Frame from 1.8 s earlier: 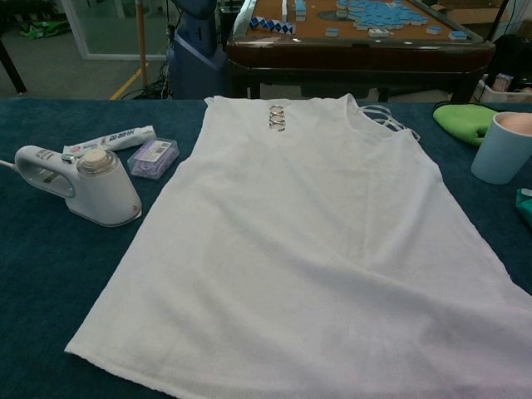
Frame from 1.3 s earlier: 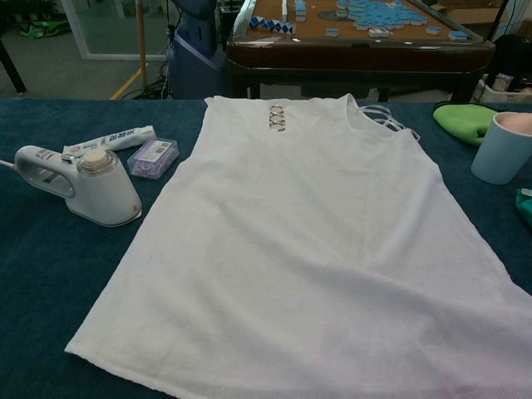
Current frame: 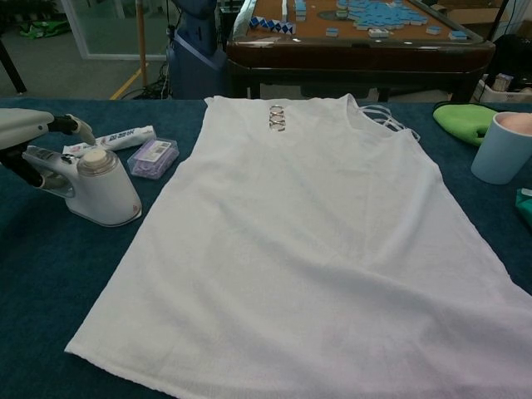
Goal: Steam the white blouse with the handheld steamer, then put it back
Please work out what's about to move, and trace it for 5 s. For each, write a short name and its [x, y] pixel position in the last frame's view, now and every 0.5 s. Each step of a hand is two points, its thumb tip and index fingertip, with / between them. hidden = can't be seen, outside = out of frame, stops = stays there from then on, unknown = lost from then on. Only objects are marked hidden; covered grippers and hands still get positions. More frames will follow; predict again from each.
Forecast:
white handheld steamer: [86, 185] [89, 185] [94, 185] [98, 186] [94, 181] [85, 168] [99, 157] [148, 164] [201, 179] [220, 195] [229, 209]
left robot hand: [63, 182]/[93, 144] [71, 184]/[90, 154] [79, 186]/[90, 158] [84, 189]/[93, 160] [79, 183]/[84, 153] [69, 170]/[70, 140] [79, 161]/[80, 132] [127, 165]/[129, 133] [181, 174]/[183, 142] [201, 190]/[203, 159] [212, 203]/[215, 170]
right robot hand: outside outside outside outside outside outside outside outside [460, 362]/[393, 263] [425, 350]/[364, 277] [407, 320]/[347, 285]

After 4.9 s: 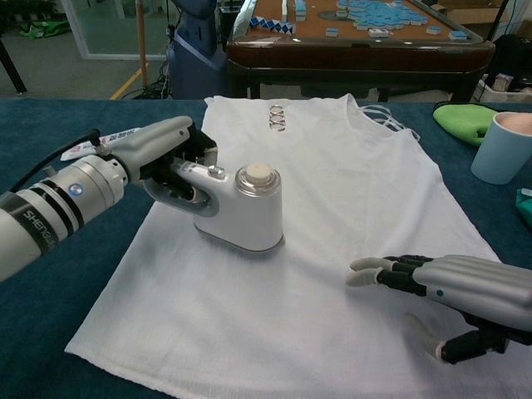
white handheld steamer: [225, 204] [243, 224] [231, 209] [194, 196] [183, 217] [150, 229] [119, 247] [135, 228] [172, 230] [168, 252] [143, 269]
left robot hand: [208, 199]/[210, 167] [225, 214]/[229, 181] [214, 204]/[216, 173] [179, 195]/[180, 165] [165, 211]/[170, 180] [130, 226]/[138, 193] [97, 241]/[107, 207] [111, 221]/[121, 186] [150, 220]/[157, 187] [145, 242]/[154, 209] [117, 260]/[128, 225]
right robot hand: [407, 317]/[347, 282] [408, 330]/[348, 299] [410, 332]/[348, 301] [407, 334]/[346, 302] [409, 340]/[346, 305] [411, 343]/[347, 308] [413, 341]/[348, 305] [417, 338]/[351, 302] [421, 335]/[355, 300] [419, 338]/[353, 302] [416, 343]/[350, 307]

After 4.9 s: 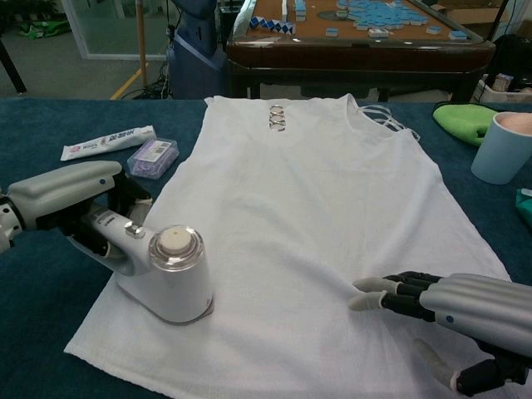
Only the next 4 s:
white handheld steamer: [150, 267] [115, 278] [76, 275] [60, 203] [68, 179] [75, 185] [72, 197] stops
left robot hand: [125, 257]/[136, 223] [87, 271]/[100, 235] [48, 269]/[61, 234] [27, 202]/[33, 166] [47, 180]/[44, 149] [60, 186]/[81, 145] [52, 203]/[73, 126] [26, 193]/[46, 109] outside
right robot hand: [416, 342]/[350, 306] [416, 347]/[348, 309] [419, 344]/[351, 307] [422, 290]/[356, 247] [477, 182]/[417, 116] [523, 162]/[465, 92] [530, 170]/[484, 86] outside outside

